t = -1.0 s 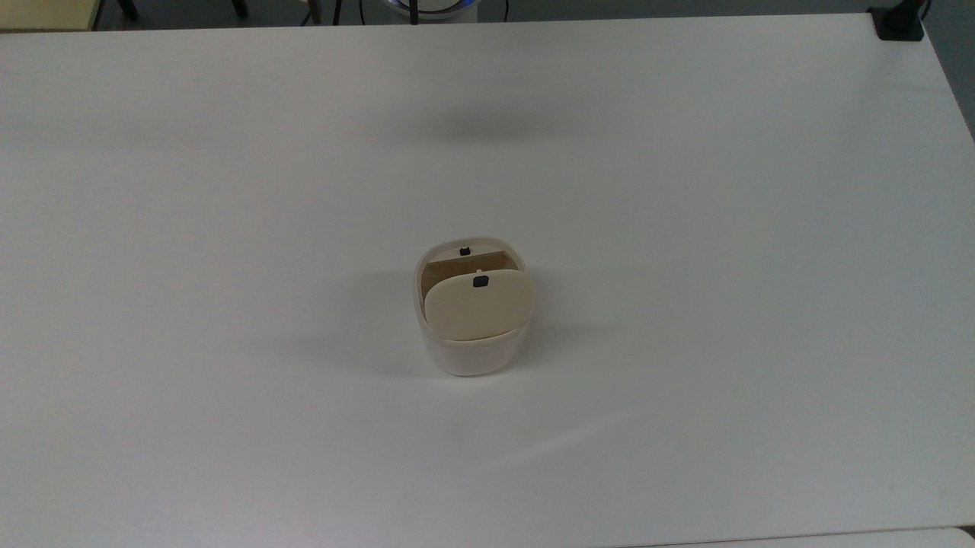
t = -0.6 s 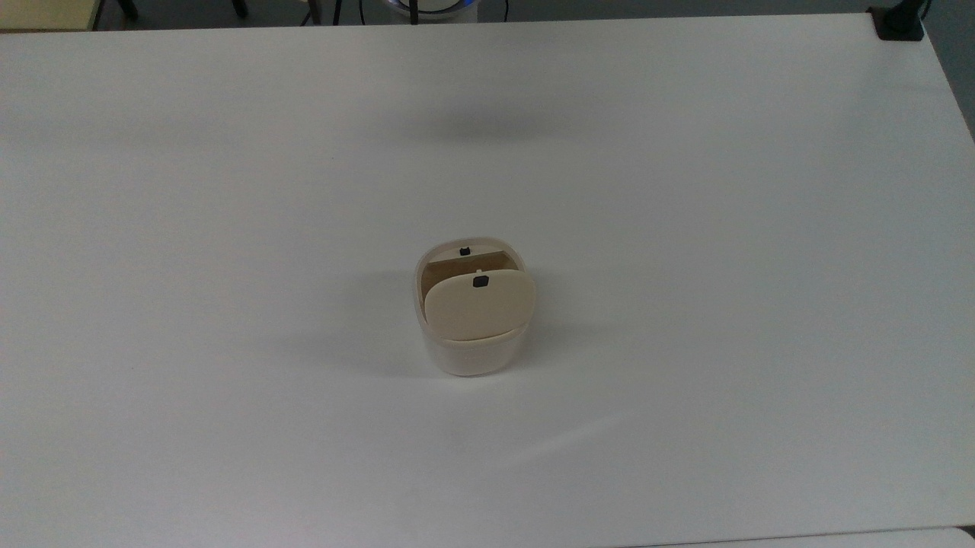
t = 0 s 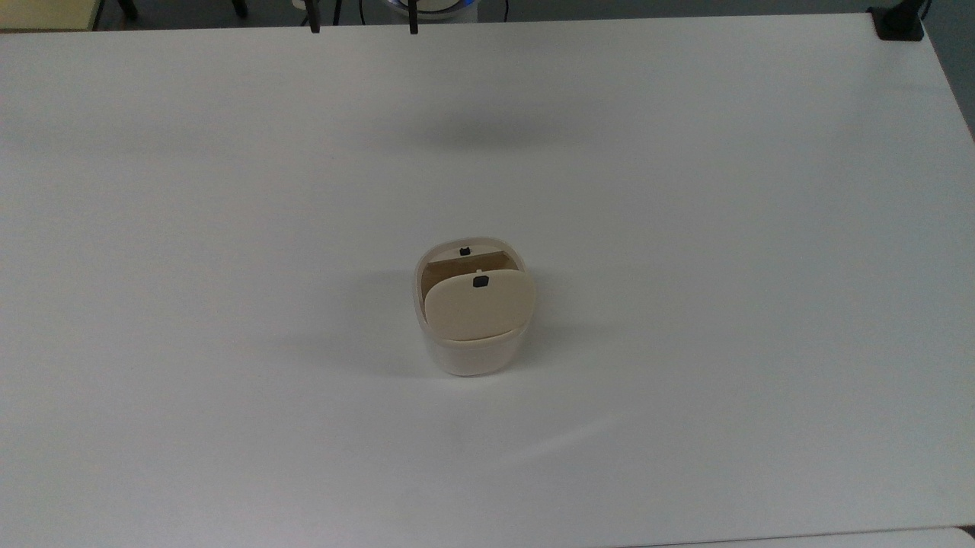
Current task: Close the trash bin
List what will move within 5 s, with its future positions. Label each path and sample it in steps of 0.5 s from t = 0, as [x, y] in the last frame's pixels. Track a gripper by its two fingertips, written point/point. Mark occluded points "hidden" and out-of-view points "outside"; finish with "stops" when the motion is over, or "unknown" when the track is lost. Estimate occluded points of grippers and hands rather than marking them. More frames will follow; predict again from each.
gripper: [320, 31]/[409, 32] [333, 97]/[413, 116] [403, 175]/[448, 189] [448, 249]/[449, 249] [464, 294]/[465, 295] [469, 306]/[470, 306] [472, 308]/[472, 308] [455, 280]/[455, 281] [460, 274]/[461, 274] [471, 272]/[472, 272] [462, 257]/[463, 257]

